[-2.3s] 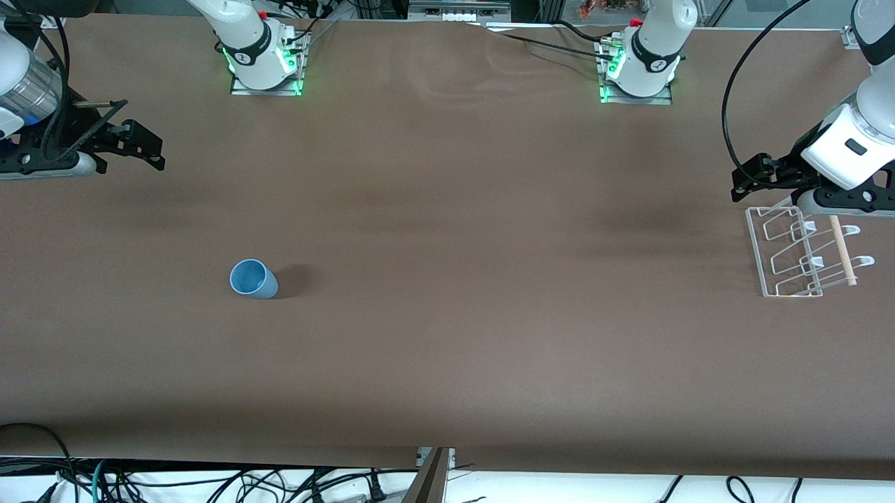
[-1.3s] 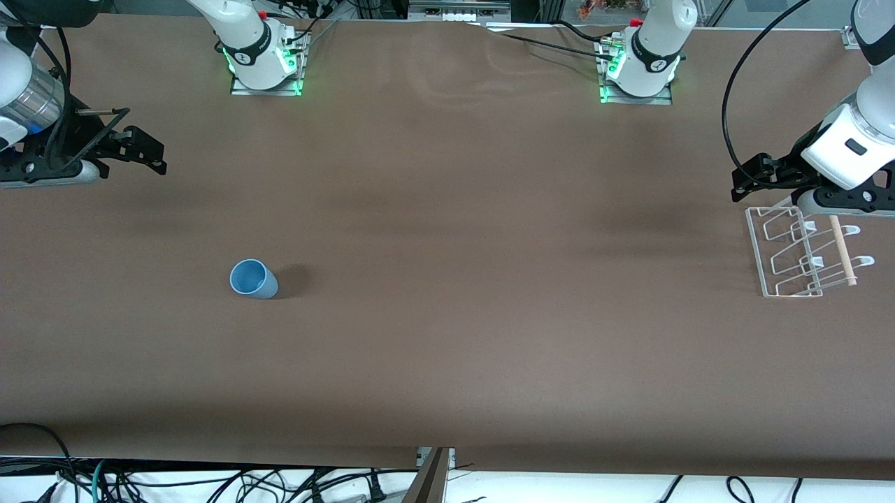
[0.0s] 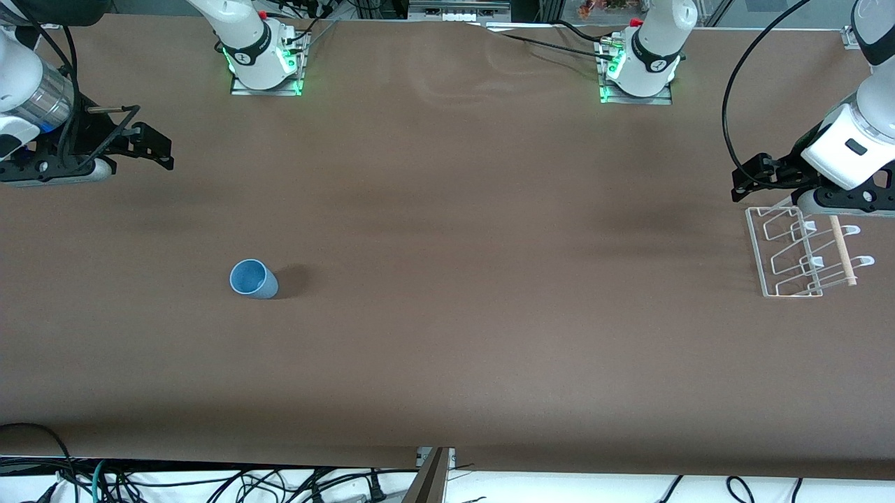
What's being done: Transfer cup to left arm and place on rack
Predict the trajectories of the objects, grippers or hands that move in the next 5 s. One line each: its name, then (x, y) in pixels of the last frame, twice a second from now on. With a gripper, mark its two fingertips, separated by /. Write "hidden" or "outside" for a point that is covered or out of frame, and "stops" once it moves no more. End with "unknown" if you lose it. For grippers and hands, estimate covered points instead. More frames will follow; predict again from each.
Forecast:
blue plastic cup: (253, 279) (253, 279) (253, 279) (253, 279) (253, 279) (253, 279) (252, 283) (316, 257) (404, 221) (485, 188) (532, 169)
robot's left gripper: (734, 196)/(789, 199) (735, 196)/(789, 199) (734, 195)/(789, 198) (734, 195)/(789, 198) (734, 195)/(789, 198) (734, 195)/(789, 198) (734, 195)/(789, 198) (734, 195)/(789, 198) (734, 195)/(789, 198) (727, 193)/(781, 197) (674, 179)/(716, 203)
robot's right gripper: (117, 170)/(170, 166) (135, 193)/(184, 189) (164, 259)/(209, 254) (182, 273)/(225, 268) (211, 281)/(251, 275) (220, 283)/(252, 278) (235, 285)/(238, 285) (245, 282)/(248, 282) (356, 233)/(359, 233) (484, 179)/(486, 180) (519, 161)/(521, 162)

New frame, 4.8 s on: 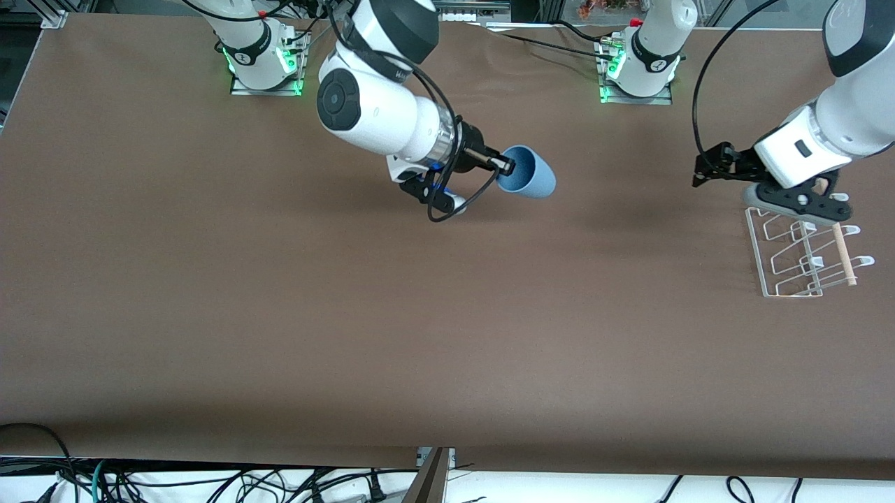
blue plastic cup: (526, 172) (538, 165) (538, 165) (536, 168) (534, 169) (533, 170) (533, 169) (549, 173) (614, 180) (677, 184) hidden
robot's left gripper: (696, 182)/(745, 196) (649, 181)/(681, 213) (588, 158)/(601, 205) (547, 158)/(550, 207) (532, 158)/(531, 198) (531, 159)/(530, 198) (528, 157)/(526, 196) (548, 161)/(546, 199) (620, 161)/(618, 199) (719, 170)/(723, 207) (801, 187)/(814, 223)
robot's right gripper: (509, 167)/(511, 168) (521, 160)/(523, 160) (522, 160)/(524, 160) (517, 166)/(519, 167) (518, 165)/(520, 166) (517, 166)/(520, 167) (485, 174)/(514, 189) (351, 155)/(384, 173) (138, 90)/(169, 98) (109, 108)/(156, 117) (123, 140)/(173, 147)

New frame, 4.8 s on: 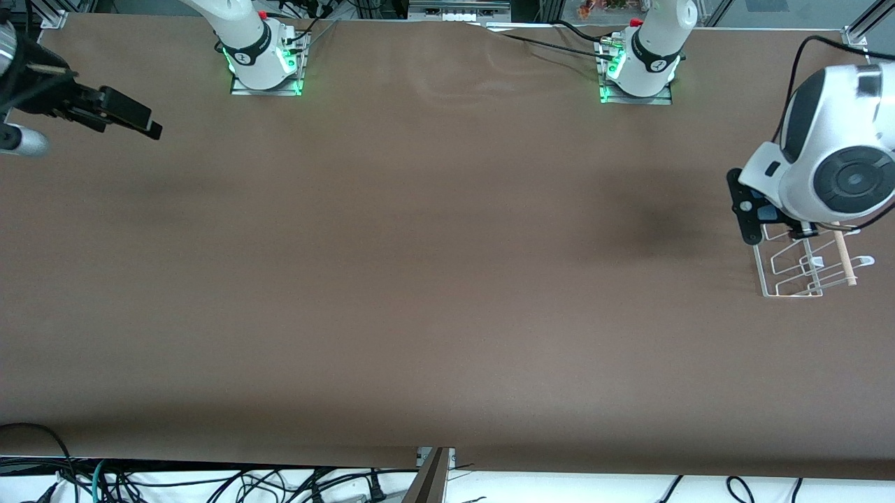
blue plastic cup: hidden (845, 226) (870, 240) (867, 244) (859, 244) (851, 243) hidden hidden hidden hidden (789, 272)
robot's left gripper: (776, 179)/(786, 216) (830, 210)/(849, 245) (863, 223)/(888, 255) (863, 232)/(887, 259) (858, 230)/(882, 256) (852, 230)/(874, 255) (841, 231)/(868, 262) (837, 229)/(873, 258) (813, 227)/(863, 247) (764, 215)/(813, 226) (744, 217)/(794, 231)
robot's right gripper: (108, 127)/(159, 134) (147, 163)/(199, 169) (107, 155)/(161, 155) (117, 158)/(170, 157) (116, 160)/(170, 157) (114, 166)/(169, 162) (111, 180)/(166, 175) (113, 181)/(168, 176) (116, 175)/(171, 170) stops

